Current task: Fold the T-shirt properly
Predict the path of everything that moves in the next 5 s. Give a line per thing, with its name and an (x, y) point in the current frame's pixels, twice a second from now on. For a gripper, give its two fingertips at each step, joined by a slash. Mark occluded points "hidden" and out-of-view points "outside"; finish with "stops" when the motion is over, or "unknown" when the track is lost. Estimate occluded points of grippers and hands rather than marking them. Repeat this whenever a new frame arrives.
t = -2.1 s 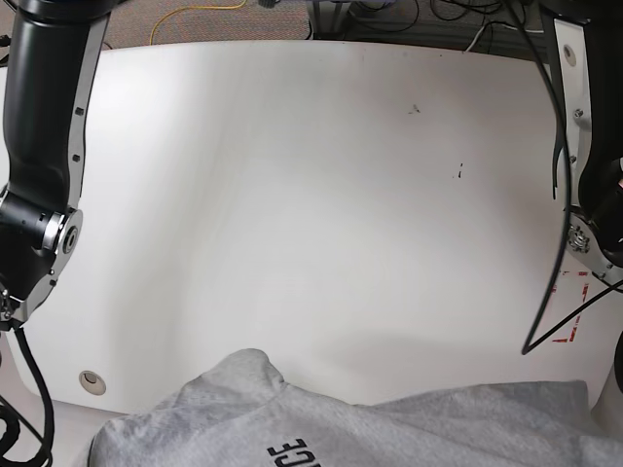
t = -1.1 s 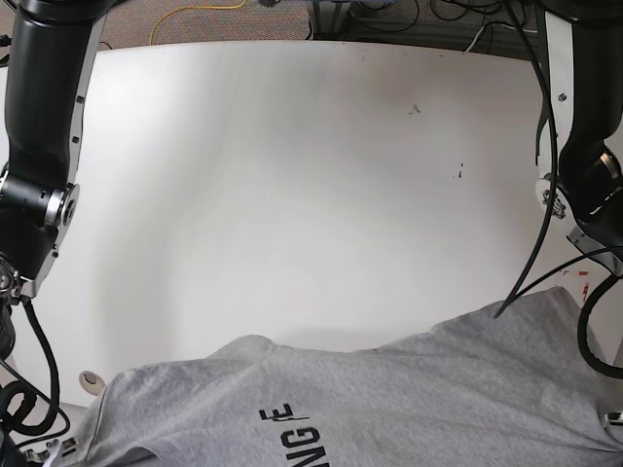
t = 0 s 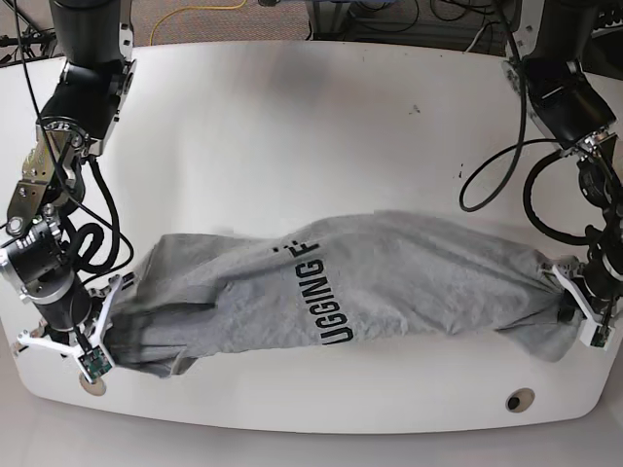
gray T-shirt with black lettering: (336, 289) (346, 222) (342, 229) (337, 236) (336, 236) (343, 226) (349, 224) (303, 238) (303, 231) stops
robot's left gripper: (569, 329)/(565, 328) (555, 253)/(552, 252) (556, 226)/(552, 225) (548, 270)/(545, 268) (535, 274)/(520, 267) (529, 233)/(519, 228) (558, 249)/(533, 237) (564, 278)/(539, 268) (545, 229)/(516, 215) (535, 215)/(505, 199) (495, 202)/(471, 191)
robot's right gripper: (102, 361)/(100, 362) (116, 252)/(114, 253) (132, 229)/(131, 230) (129, 287)/(127, 288) (131, 279)/(129, 280) (143, 245)/(141, 246) (145, 261)/(143, 262) (145, 253)/(143, 253) (154, 228)/(152, 229) (150, 245)/(148, 246) (159, 250)/(157, 251)

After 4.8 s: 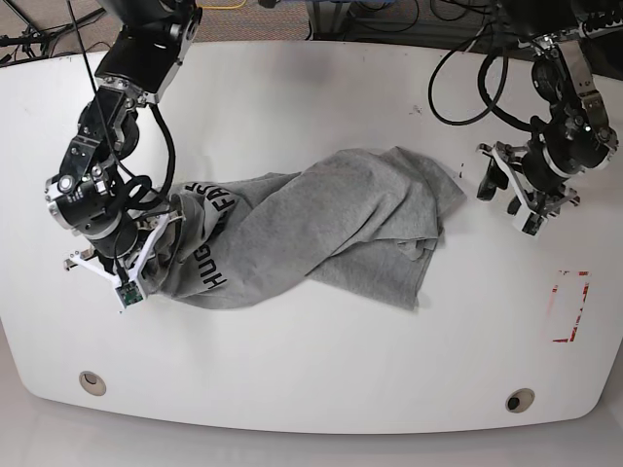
gray T-shirt with black lettering: (304, 231) (304, 231) (302, 231) (290, 235) (279, 240) (278, 238) (287, 237) (300, 244) (300, 252) (290, 271) (288, 301)
robot's left gripper: (509, 219)/(484, 206) (474, 210)/(446, 195) (437, 204)/(411, 188) (409, 212)/(384, 195) (391, 219)/(365, 203) (381, 208)/(378, 206) (408, 214)/(405, 213) (431, 245)/(428, 243) (442, 288)/(439, 286) (452, 345)/(449, 343) (480, 381)/(476, 379)
robot's right gripper: (148, 274)/(146, 275) (154, 256)/(152, 256) (154, 254)/(152, 254) (153, 251)/(152, 252) (153, 250)/(152, 251) (153, 251)/(152, 252) (153, 255)/(151, 255) (151, 264)/(149, 265) (136, 292)/(134, 293) (116, 325)/(114, 326) (110, 346)/(108, 346)

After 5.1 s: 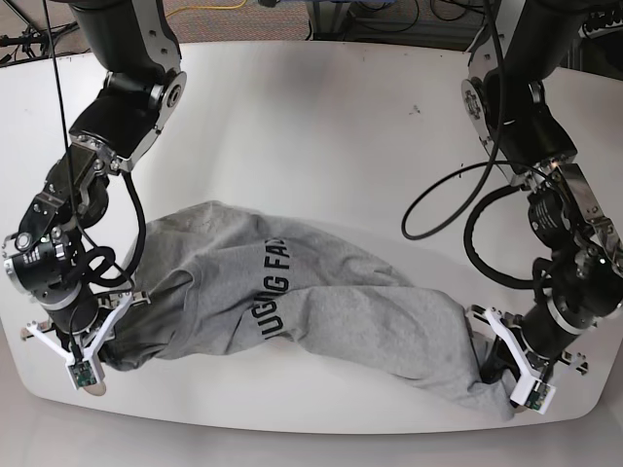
gray T-shirt with black lettering: (287, 306) (315, 366) (324, 412) (323, 432) (326, 426) (326, 420) (316, 413) (316, 384) (316, 399) (308, 421) (316, 371)
robot's left gripper: (489, 392)/(485, 390) (545, 465)/(540, 464) outside outside outside outside outside outside outside outside (539, 424)/(535, 423)
robot's right gripper: (108, 357)/(106, 357) (101, 416)/(99, 417) outside outside outside outside outside outside outside (44, 462)/(43, 462) (83, 388)/(81, 388)

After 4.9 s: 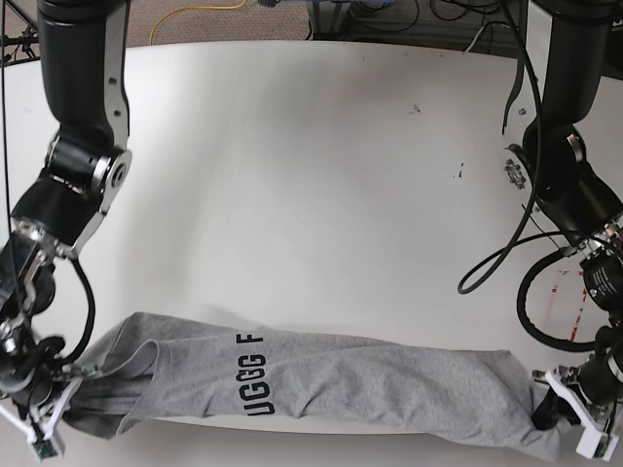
gray T-shirt with black lettering: (311, 380) (336, 336) (331, 271) (326, 254) (331, 249) (326, 275) (326, 302) (330, 346) (323, 371) (318, 401) (315, 409)
robot's left gripper: (543, 438)/(539, 437) (547, 421)/(543, 421) (546, 358)/(542, 357) (534, 296)/(530, 295) (537, 300)/(533, 298) (533, 355)/(528, 353) (539, 388)/(535, 386) (574, 441)/(569, 440) (572, 460)/(567, 459) outside outside
robot's right gripper: (65, 409)/(63, 409) (100, 377)/(99, 378) (124, 317)/(122, 318) (119, 261)/(117, 262) (120, 285)/(118, 285) (103, 298)/(101, 299) (96, 315)/(94, 316) (82, 378)/(80, 378) (53, 406)/(52, 407) (55, 456)/(54, 456) outside

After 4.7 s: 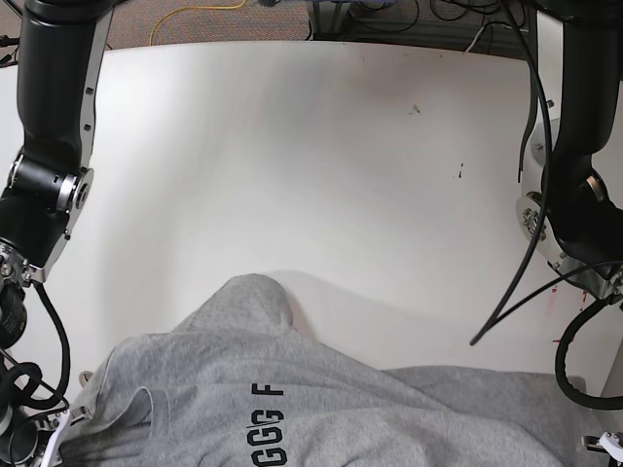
gray T-shirt with black lettering: (316, 413) (313, 406) (311, 395) (311, 387) (308, 412) (311, 404) (308, 342) (307, 293) (307, 265) (334, 233) (324, 249)
robot's left gripper: outside outside outside outside outside (589, 448)/(585, 447) (584, 413)/(580, 412) (559, 347)/(555, 346) (571, 290)/(567, 289) (576, 243)/(572, 243) (559, 325)/(555, 324)
robot's right gripper: outside outside (56, 453)/(54, 453) (59, 449)/(57, 450) (46, 462)/(44, 463) (40, 422)/(38, 423) (53, 397)/(51, 397) (68, 343)/(66, 344) (75, 319)/(73, 320) (110, 267)/(109, 268) (101, 293)/(100, 294)

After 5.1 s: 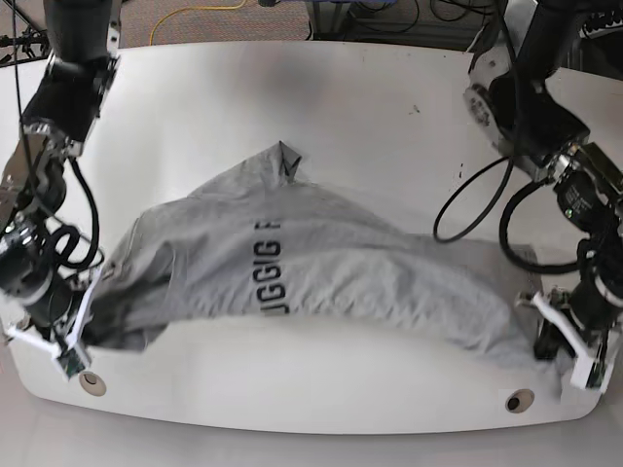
gray T-shirt with black lettering: (316, 268) (321, 324) (326, 380) (272, 333) (214, 282) (156, 231) stops
robot's left gripper: (549, 358)/(545, 357) (606, 452)/(602, 452) (580, 388)/(577, 387) (575, 410)/(571, 410) (536, 349)/(533, 349) (532, 284)/(530, 283) (497, 266)/(461, 254) (415, 245)/(376, 228) (357, 254)/(325, 238) (347, 253)/(316, 241) (331, 258)/(302, 249)
robot's right gripper: (91, 326)/(89, 327) (65, 423)/(63, 424) (82, 419)/(80, 420) (74, 440)/(72, 440) (75, 378)/(74, 379) (78, 338)/(76, 339) (115, 340)/(113, 340) (149, 318)/(147, 319) (129, 313)/(127, 313) (134, 310)/(132, 311) (140, 308)/(139, 309)

